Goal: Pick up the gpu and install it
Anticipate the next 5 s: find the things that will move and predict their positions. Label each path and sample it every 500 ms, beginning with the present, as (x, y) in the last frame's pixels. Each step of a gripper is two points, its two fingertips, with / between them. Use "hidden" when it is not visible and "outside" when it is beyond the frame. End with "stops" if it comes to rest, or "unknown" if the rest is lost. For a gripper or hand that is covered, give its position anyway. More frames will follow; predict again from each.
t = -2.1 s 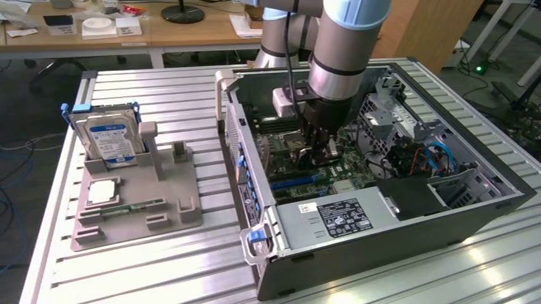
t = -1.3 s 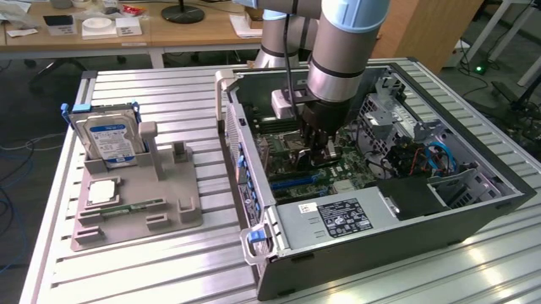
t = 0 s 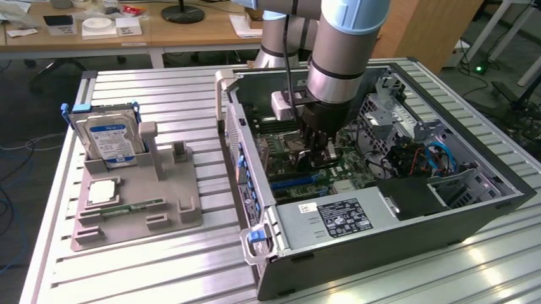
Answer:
graphics card with metal bracket: (302, 158) (301, 159) (300, 160) (299, 161) (299, 163) (298, 164) (296, 165) stops
gripper: (307, 163)/(311, 170) (306, 164)/(310, 171) (305, 165)/(309, 172) (305, 166)/(309, 174) (304, 167)/(307, 174) (303, 168)/(306, 175) (302, 169)/(305, 176) stops

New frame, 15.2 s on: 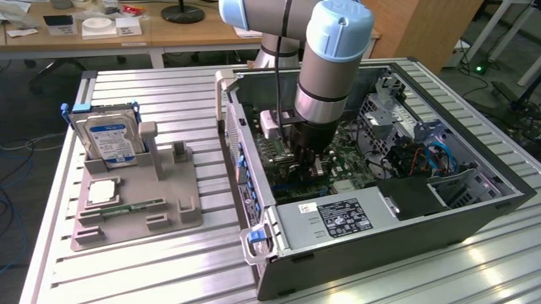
gripper: (297, 176)/(300, 184) (297, 176)/(300, 183) (297, 176)/(300, 184) (297, 176)/(300, 184) (296, 173)/(301, 186) (297, 170)/(302, 182) (299, 164)/(305, 176) (302, 157)/(307, 169) (303, 155)/(308, 166) (304, 159)/(306, 163) (305, 161)/(305, 161)

